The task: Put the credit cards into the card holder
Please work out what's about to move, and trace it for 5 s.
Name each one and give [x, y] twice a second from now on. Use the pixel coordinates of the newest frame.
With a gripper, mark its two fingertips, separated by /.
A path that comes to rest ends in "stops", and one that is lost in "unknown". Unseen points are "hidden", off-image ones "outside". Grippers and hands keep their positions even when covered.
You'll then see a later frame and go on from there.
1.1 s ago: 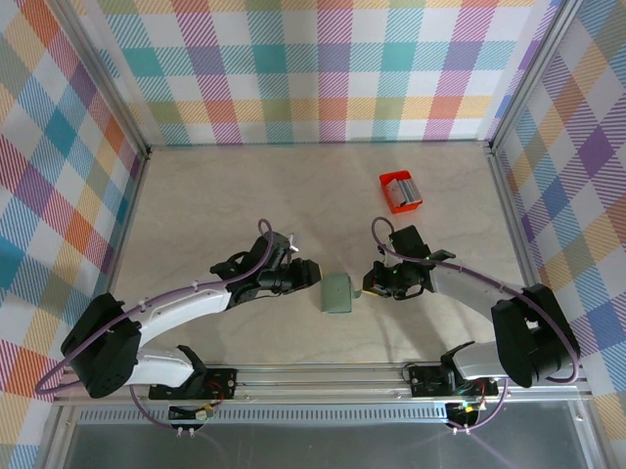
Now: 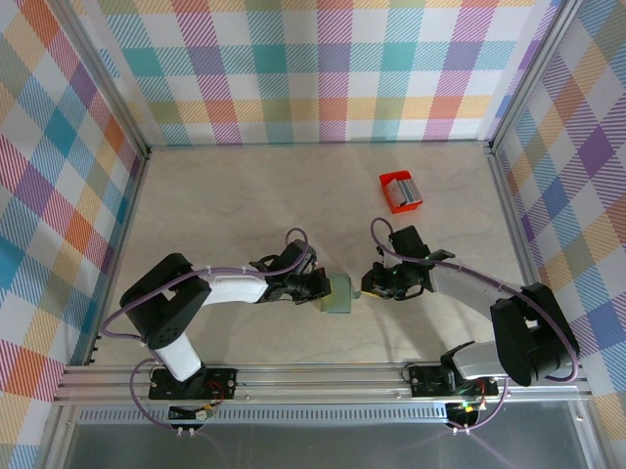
robot's left gripper: [330, 291]/[330, 291] [332, 290]/[332, 290] [331, 290]/[332, 290] [331, 291]/[332, 290] [331, 291]/[332, 290] [331, 291]/[332, 290] [331, 291]/[332, 290] [331, 291]/[332, 290] [330, 291]/[331, 291] [304, 264]/[322, 262] [227, 239]/[262, 235]
robot's right gripper: [363, 290]/[365, 291] [364, 291]/[367, 292] [363, 291]/[363, 291] [349, 290]/[349, 290] [344, 291]/[344, 291] [342, 292]/[342, 292] [341, 293]/[341, 293] [341, 292]/[341, 292] [340, 280]/[350, 282] [377, 248]/[402, 252] [402, 233]/[434, 239]

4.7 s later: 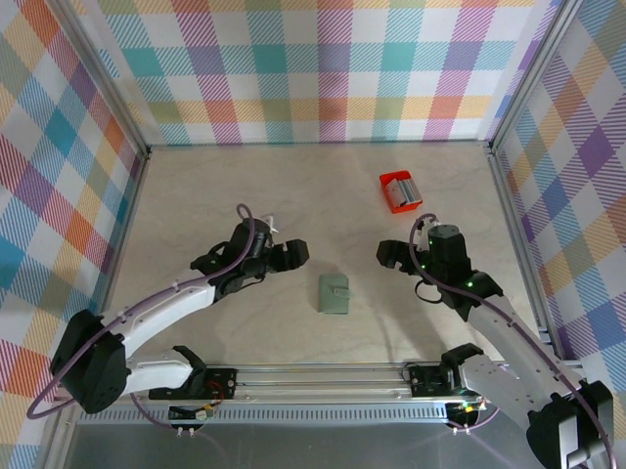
robot's left gripper: [282, 253]/[305, 250] [191, 238]/[228, 230] [174, 246]/[210, 239] [193, 234]/[226, 231] stops
robot's right gripper: [383, 248]/[412, 250] [413, 229]/[446, 236] [412, 231]/[446, 229] [413, 226]/[446, 225] stops

